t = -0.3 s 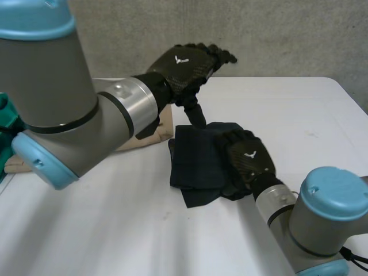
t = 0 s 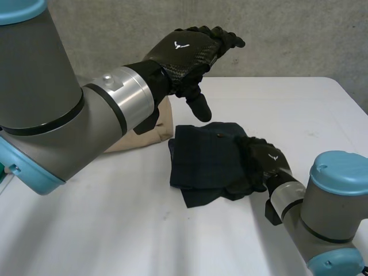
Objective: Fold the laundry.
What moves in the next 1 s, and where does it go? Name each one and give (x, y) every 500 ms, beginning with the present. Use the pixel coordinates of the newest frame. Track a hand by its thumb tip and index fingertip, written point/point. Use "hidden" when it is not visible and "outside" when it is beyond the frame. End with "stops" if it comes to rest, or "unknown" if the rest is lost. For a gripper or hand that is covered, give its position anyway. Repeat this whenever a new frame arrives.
dark folded garment: (209, 163) (215, 154) (311, 108)
left black-gloved robot hand: (206, 118)/(242, 44) (201, 117)/(235, 44) (200, 120)/(231, 51)
right black-gloved robot hand: (231, 184)/(237, 140) (243, 158)/(248, 131) (333, 112)/(343, 93)

